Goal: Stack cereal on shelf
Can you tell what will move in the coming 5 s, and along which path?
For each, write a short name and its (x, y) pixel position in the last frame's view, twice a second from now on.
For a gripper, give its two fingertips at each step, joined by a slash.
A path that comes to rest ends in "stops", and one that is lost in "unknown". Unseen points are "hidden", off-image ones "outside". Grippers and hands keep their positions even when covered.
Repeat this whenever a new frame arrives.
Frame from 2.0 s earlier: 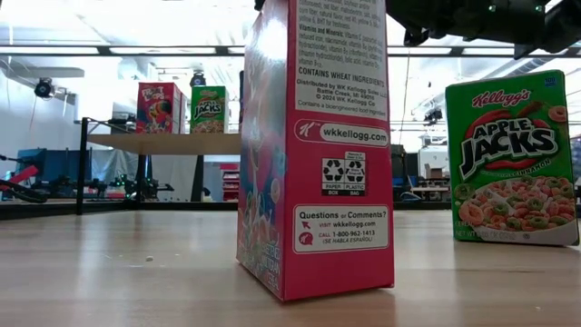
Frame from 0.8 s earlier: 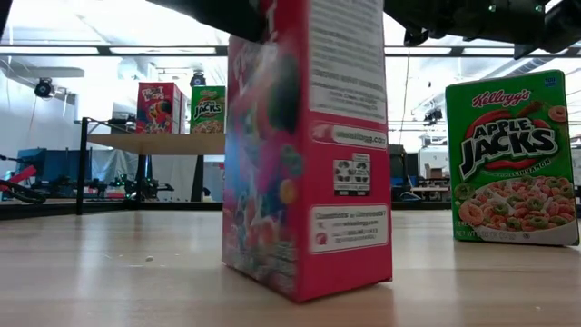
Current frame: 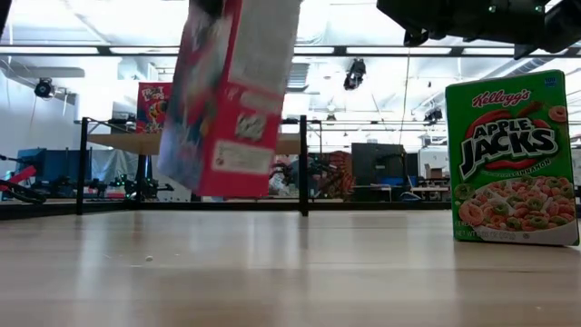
red Froot Loops cereal box: (231, 86) (214, 56) (196, 26) (170, 45) (153, 90) (153, 95) (153, 96) (152, 97) (149, 99) stops
robot's left gripper: (255, 27)/(220, 13) (222, 15)/(196, 3) outside (171, 18)/(166, 19) (154, 61)/(151, 64) (155, 67)/(151, 69) stops

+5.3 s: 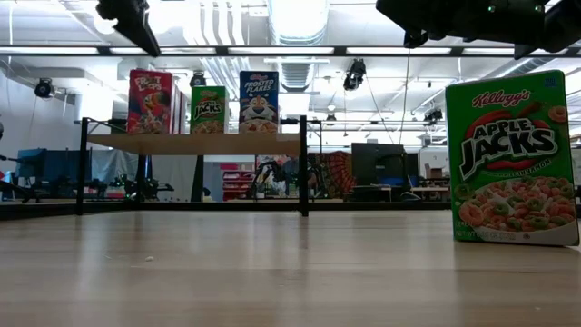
robot's left gripper: (158, 55)/(156, 58) (148, 80)/(148, 81) (137, 84)/(137, 87) (167, 82)/(168, 81) (185, 89)/(189, 90) (183, 88)/(186, 89) (201, 8)/(201, 4) (200, 29)/(200, 25) (215, 46)/(214, 40) (283, 23)/(282, 16) (355, 22)/(356, 16)
robot's right gripper: (381, 2)/(381, 2) (381, 2)/(381, 2) (381, 2)/(381, 2) (381, 2)/(381, 2) (381, 3)/(381, 3) (381, 4)/(381, 4) (381, 6)/(380, 6) (377, 12)/(377, 13) (376, 15)/(376, 15) outside outside

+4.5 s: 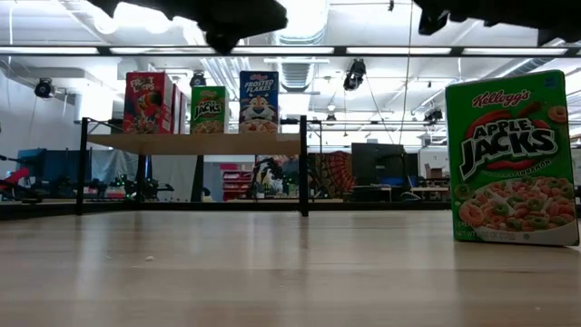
green Apple Jacks cereal box: (511, 160) (511, 160) (511, 160) (511, 160) (511, 160) (511, 160) (511, 160) (496, 141) (457, 94) (405, 54) (299, 41)
robot's left gripper: (283, 23)/(282, 16) (355, 22)/(356, 16) (419, 24)/(428, 10) (468, 64)/(497, 48) (472, 96)/(498, 84) (473, 97)/(494, 87) (475, 99)/(495, 89) (474, 102)/(495, 91) (476, 93)/(489, 85) outside (232, 1)/outside

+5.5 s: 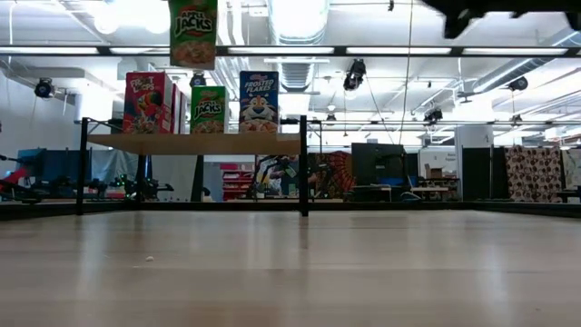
green Apple Jacks cereal box: (193, 28) (198, 42) (200, 54) (194, 59) (195, 63) (204, 50) (206, 53) (207, 56) (203, 63) (199, 70) (196, 78)
robot's left gripper: outside (198, 11)/(197, 11) (199, 24)/(199, 24) (196, 28)/(195, 29) (196, 32)/(195, 33) (202, 21)/(202, 22) (203, 23)/(204, 24) (204, 19)/(205, 20) outside outside outside
robot's right gripper: outside outside outside (250, 6)/(250, 6) (231, 4)/(232, 9) (219, 15)/(221, 17) (216, 23)/(217, 24) (217, 26)/(218, 27) (215, 29)/(217, 30) (204, 32)/(207, 34) (206, 60)/(209, 61)

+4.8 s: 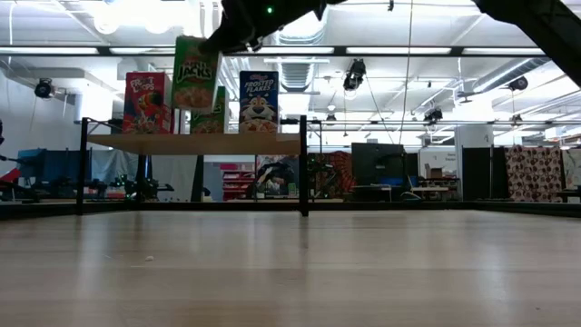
green Apple Jacks cereal box: (196, 74) (196, 84) (197, 94) (197, 102) stops
robot's left gripper: outside outside outside outside outside (192, 53)/(189, 48) (200, 100)/(200, 103) (203, 103)/(206, 108) (208, 114)/(208, 114) (211, 122)/(211, 122) (212, 121)/(212, 121)
robot's right gripper: (206, 44)/(209, 46) (203, 69)/(207, 69) (202, 68)/(208, 68) (204, 66)/(210, 65) (216, 38)/(221, 39) (247, 28)/(248, 30) (277, 43)/(277, 44) (309, 44)/(308, 44) (310, 51)/(310, 51) stops

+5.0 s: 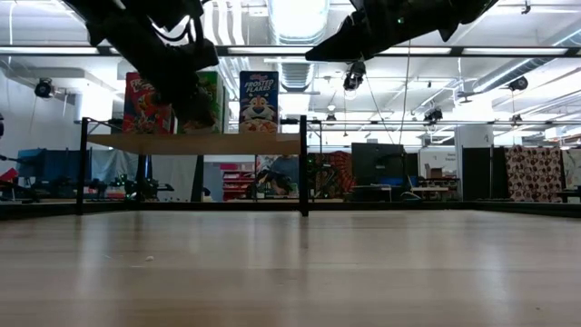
robot's left gripper: (212, 121)/(212, 121) (217, 90)/(217, 90) (182, 29)/(182, 29) (148, 32)/(148, 32) (144, 48)/(144, 48) stops
robot's right gripper: (310, 53)/(310, 53) (314, 62)/(313, 62) (328, 61)/(327, 61) (372, 66)/(372, 66) (426, 57)/(426, 57) (446, 31)/(445, 31) (457, 33)/(456, 34) (452, 71)/(451, 71) (452, 104)/(452, 105) stops

